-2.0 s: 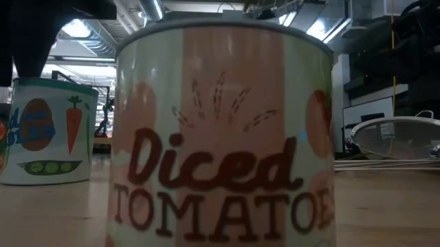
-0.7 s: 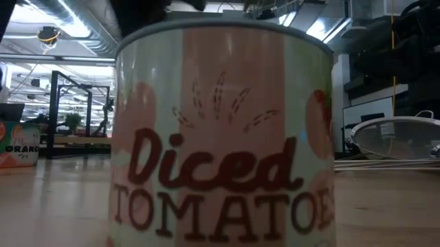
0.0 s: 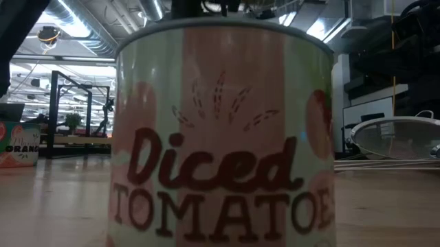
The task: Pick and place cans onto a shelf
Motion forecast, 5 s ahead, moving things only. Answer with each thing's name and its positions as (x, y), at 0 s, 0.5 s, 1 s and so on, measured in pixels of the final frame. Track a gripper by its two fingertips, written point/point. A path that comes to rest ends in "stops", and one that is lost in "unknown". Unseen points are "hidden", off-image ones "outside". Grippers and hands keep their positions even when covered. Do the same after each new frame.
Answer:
left gripper: (192, 75)/(213, 75) (196, 75)/(217, 75) (196, 75)/(217, 75) (196, 75)/(217, 75) (196, 79)/(217, 79) (196, 79)/(217, 79) (196, 79)/(217, 79) (194, 80)/(218, 80) (192, 82)/(220, 82) (192, 82)/(220, 82) (185, 77)/(214, 77)

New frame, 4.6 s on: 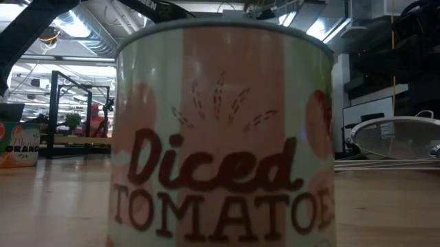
left gripper: (192, 82)/(220, 82) (183, 76)/(212, 76) (174, 69)/(204, 69) (160, 60)/(191, 60) (147, 51)/(178, 51) (144, 46)/(173, 46) (144, 45)/(172, 45) (144, 45)/(172, 45) (144, 45)/(172, 45) (144, 45)/(172, 45) (135, 26)/(160, 30)
right gripper: (354, 63)/(364, 69) (354, 63)/(364, 69) (354, 63)/(364, 69) (354, 61)/(364, 66) (360, 27)/(375, 32) outside outside outside outside outside (337, 45)/(351, 48)

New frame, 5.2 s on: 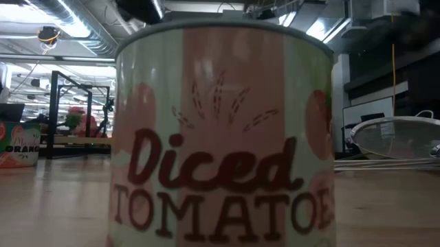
left gripper: (131, 19)/(155, 24) outside outside outside outside outside outside outside outside (130, 25)/(147, 31) (141, 50)/(166, 46)
right gripper: (337, 45)/(351, 48) (254, 3)/(292, 7) (203, 34)/(237, 34) (192, 59)/(227, 59) (192, 62)/(228, 62) (191, 60)/(231, 60) (199, 51)/(237, 51) (207, 42)/(243, 42) (221, 32)/(254, 32) (258, 28)/(288, 29) (289, 47)/(313, 51)

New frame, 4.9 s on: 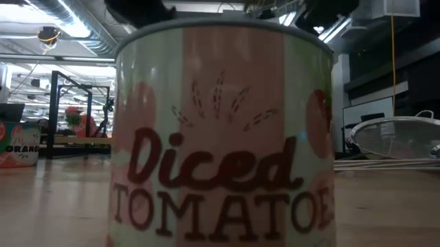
left gripper: (141, 45)/(165, 41) (141, 70)/(171, 67) (141, 86)/(175, 82) (137, 51)/(162, 48) (137, 41)/(155, 38) (133, 63)/(155, 57) (131, 81)/(155, 74) (131, 89)/(155, 82) (131, 89)/(155, 82) (132, 85)/(156, 78) (137, 75)/(161, 69)
right gripper: (289, 45)/(313, 48) (291, 57)/(315, 61) (292, 65)/(316, 69) (292, 65)/(316, 69) (289, 65)/(313, 69) (289, 65)/(313, 69) (289, 65)/(313, 69) (289, 65)/(313, 69) (289, 65)/(313, 69) (289, 65)/(313, 69) (285, 64)/(309, 67)

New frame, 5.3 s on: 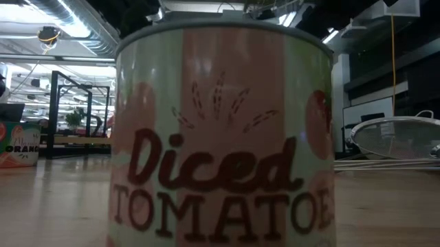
small orange can: hidden hidden hidden hidden hidden hidden hidden hidden hidden (331, 148) (329, 100)
right gripper: (278, 62)/(302, 65) (265, 55)/(289, 58) (281, 55)/(305, 58) (300, 87)/(325, 91) (304, 124)/(328, 127) (308, 134)/(330, 136) (311, 144)/(332, 144) (314, 148)/(333, 148) (315, 146)/(334, 146) (316, 141)/(334, 141) (313, 93)/(332, 93)

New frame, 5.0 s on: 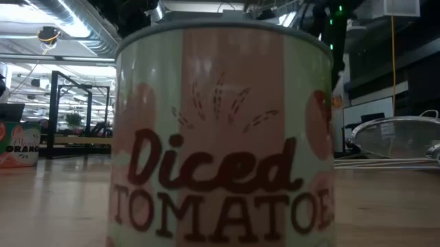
left gripper: (141, 69)/(165, 65) (141, 69)/(165, 65) (141, 69)/(165, 65) (141, 69)/(165, 65) (141, 69)/(165, 65) (141, 69)/(165, 65) (141, 69)/(165, 65) (141, 69)/(165, 65) (118, 56)/(147, 53) (81, 46)/(115, 44) (47, 77)/(74, 76)
right gripper: (313, 93)/(332, 93) (282, 77)/(303, 77) (251, 61)/(274, 61) (224, 51)/(248, 51) (211, 63)/(235, 63) (206, 69)/(232, 69) (206, 69)/(235, 69) (212, 65)/(243, 65) (248, 55)/(278, 55) (283, 55)/(311, 55) (291, 70)/(317, 70)

